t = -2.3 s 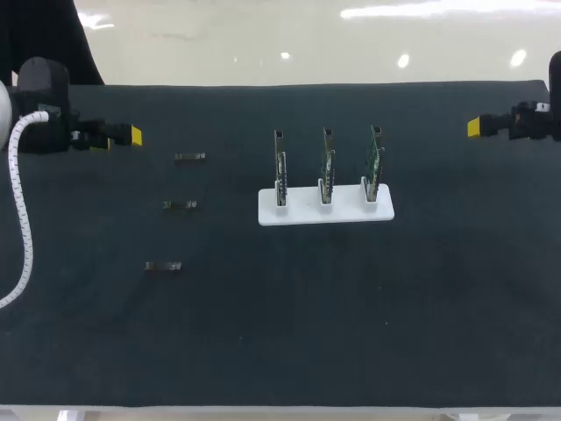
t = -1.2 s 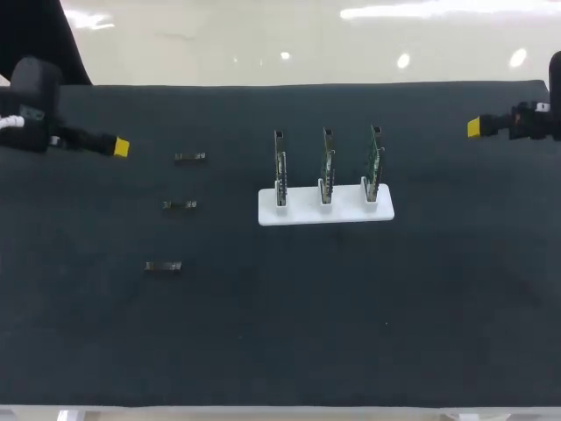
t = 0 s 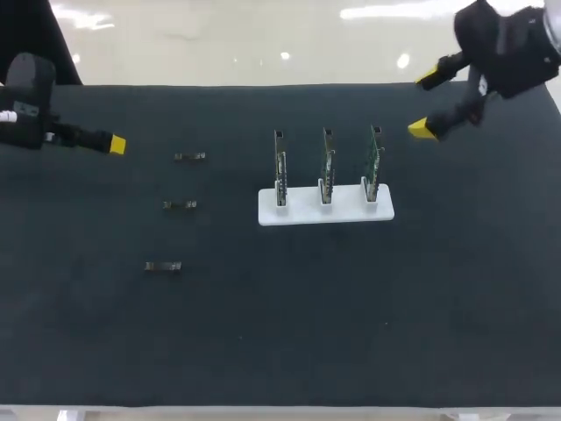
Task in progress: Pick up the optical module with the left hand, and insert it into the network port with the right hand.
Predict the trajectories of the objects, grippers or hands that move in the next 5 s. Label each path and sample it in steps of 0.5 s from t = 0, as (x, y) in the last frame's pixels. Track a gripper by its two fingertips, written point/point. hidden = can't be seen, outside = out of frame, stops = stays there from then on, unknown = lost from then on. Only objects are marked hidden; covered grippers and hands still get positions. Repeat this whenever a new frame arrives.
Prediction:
small metal optical module: (163, 267) (163, 267) (163, 267) (163, 267) (163, 267) (163, 267) (163, 267) (163, 267) (163, 267) (164, 263) (167, 246)
robot's left gripper: (90, 144)/(125, 149) (90, 144)/(125, 149) (93, 147)/(127, 156) (99, 186)/(119, 220) (123, 206)/(130, 254) (134, 217)/(131, 267) (136, 217)/(132, 266) (138, 227)/(130, 273) (151, 235)/(144, 280) (152, 240)/(147, 285) (152, 246)/(148, 284)
robot's right gripper: (415, 131)/(424, 88) (414, 138)/(416, 97) stops

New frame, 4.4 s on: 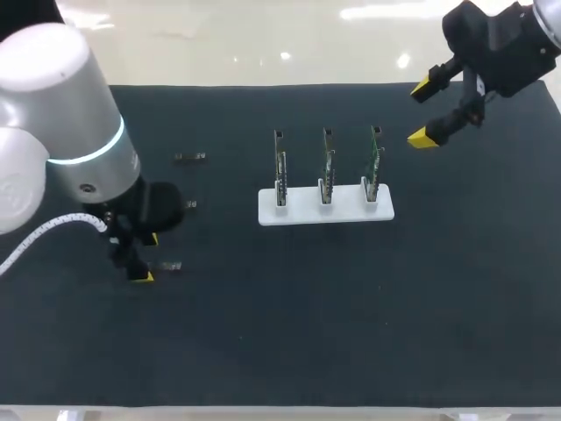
small metal optical module: (163, 267) (166, 250) (169, 233) (172, 216) (173, 189) (173, 162) (195, 138) (248, 120) (293, 112) (320, 115) (326, 116)
robot's left gripper: (151, 240)/(145, 285) (152, 246)/(148, 284) (155, 254)/(153, 273) (158, 215)/(157, 233) (165, 163)/(160, 181) (163, 161)/(157, 178) (195, 138)/(190, 156) (254, 122)/(252, 141) (298, 116)/(298, 135) (323, 120)/(323, 138) (328, 121)/(328, 140)

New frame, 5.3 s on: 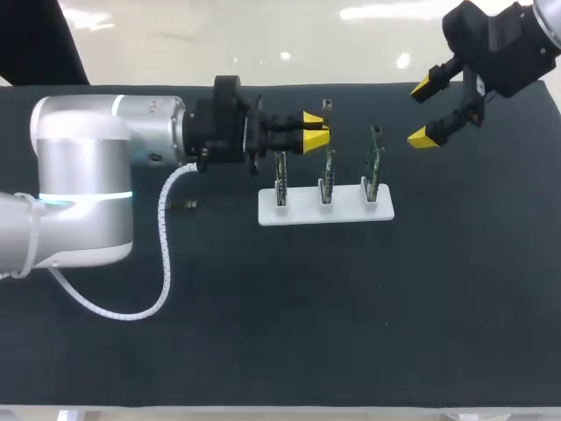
robot's right gripper: (415, 142)/(418, 100) (408, 141)/(409, 100) (368, 111)/(367, 74) (326, 109)/(331, 76) (320, 129)/(325, 89) (322, 134)/(329, 91) (326, 132)/(331, 90) (322, 129)/(328, 92) (320, 121)/(323, 105) (325, 117)/(326, 105) (322, 114)/(323, 107)

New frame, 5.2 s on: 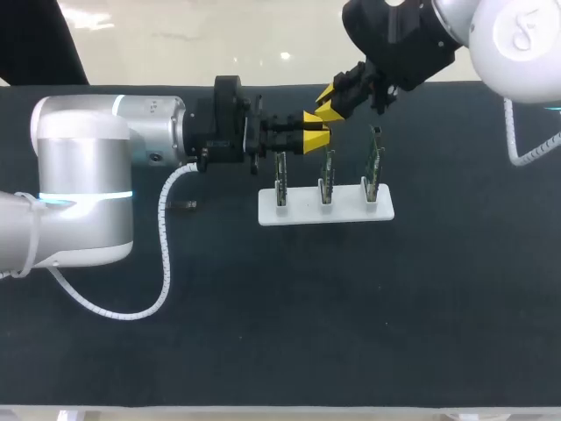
small metal optical module: (326, 117) (326, 117) (325, 117) (319, 118) (311, 116) (310, 115) (312, 112) (305, 99) (293, 100) (283, 106) (280, 112)
robot's left gripper: (328, 121)/(329, 140) (326, 110)/(327, 153) (271, 90)/(270, 134) (218, 77)/(211, 120) (193, 75)/(181, 117) stops
robot's right gripper: (322, 115)/(323, 107) (322, 116)/(323, 109) (322, 115)/(323, 108) (316, 115)/(317, 108) (308, 114)/(309, 107) (307, 111)/(308, 104) (310, 109)/(311, 102) (302, 94)/(302, 87) (285, 97)/(284, 91) (279, 105)/(278, 98) (277, 112)/(276, 105)

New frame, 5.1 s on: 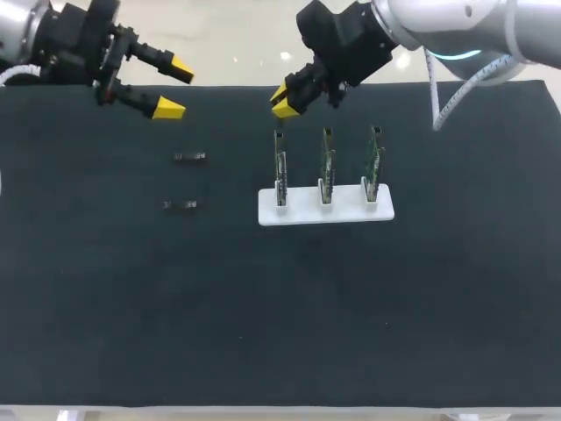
small metal optical module: (280, 113) (281, 114) (281, 115) (280, 116) (279, 117) (279, 117) (279, 118) (278, 119) (278, 121) stops
robot's right gripper: (277, 113)/(276, 106) (279, 113)/(279, 107) (278, 114)/(278, 108) (278, 115)/(277, 109) (277, 115)/(277, 108) (278, 115)/(277, 108) (277, 116)/(276, 109) (277, 116)/(276, 109) (277, 117)/(276, 110) (275, 119)/(275, 112) (272, 127)/(273, 102)

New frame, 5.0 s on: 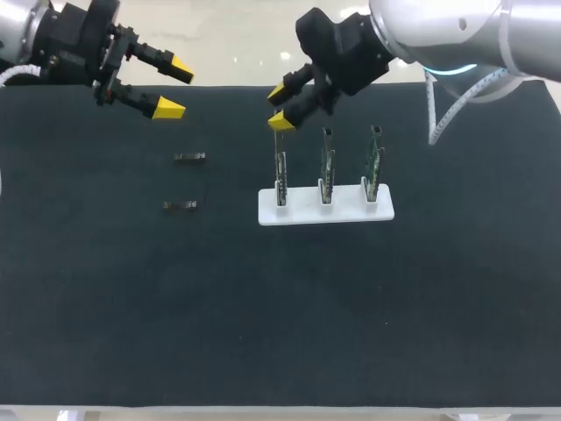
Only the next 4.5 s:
small metal optical module: (278, 125) (277, 125) (276, 126) (277, 132) (278, 136) stops
robot's right gripper: (273, 126)/(273, 103) (279, 107)/(279, 103) (276, 109)/(276, 109) (277, 117)/(277, 116) (276, 127)/(276, 126) (275, 128)/(275, 127) (293, 113)/(293, 113) (356, 112)/(356, 112) (418, 110)/(418, 110) (436, 110)/(433, 103)

